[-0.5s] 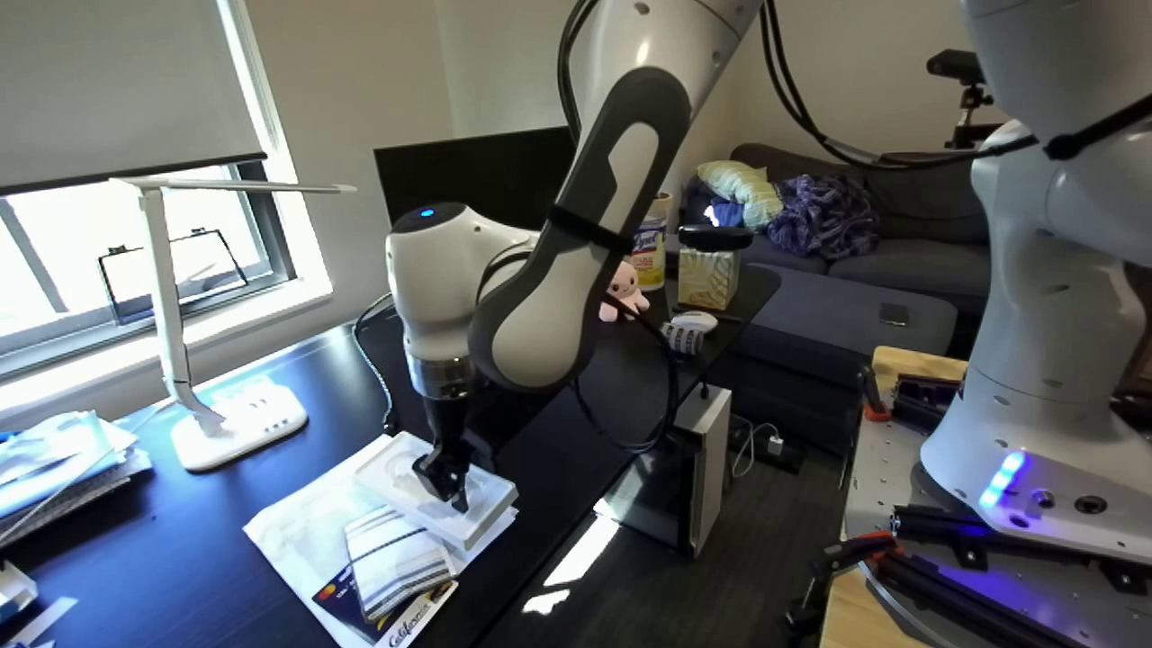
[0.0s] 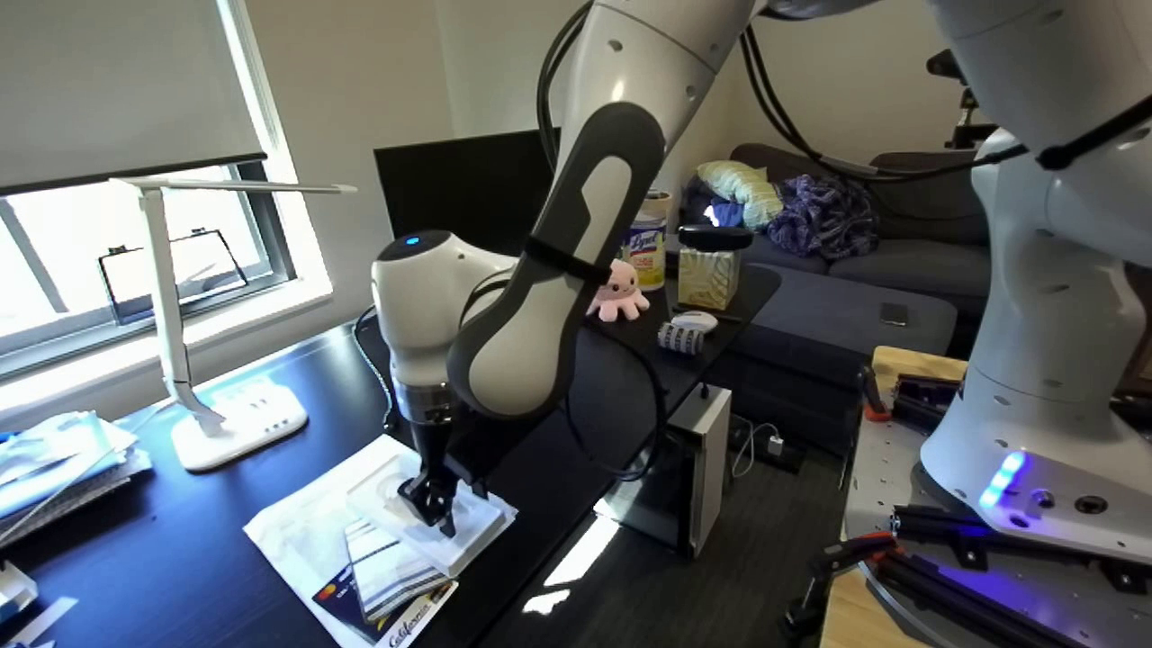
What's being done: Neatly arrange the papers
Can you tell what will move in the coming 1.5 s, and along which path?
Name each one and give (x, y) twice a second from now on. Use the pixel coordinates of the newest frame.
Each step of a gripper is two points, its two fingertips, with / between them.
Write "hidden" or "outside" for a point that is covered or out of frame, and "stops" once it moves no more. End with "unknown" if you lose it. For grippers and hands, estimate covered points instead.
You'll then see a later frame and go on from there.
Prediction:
gripper: (480, 501)/(450, 529) (478, 497)/(441, 531) (476, 483)/(424, 530) (483, 415)/(438, 476)

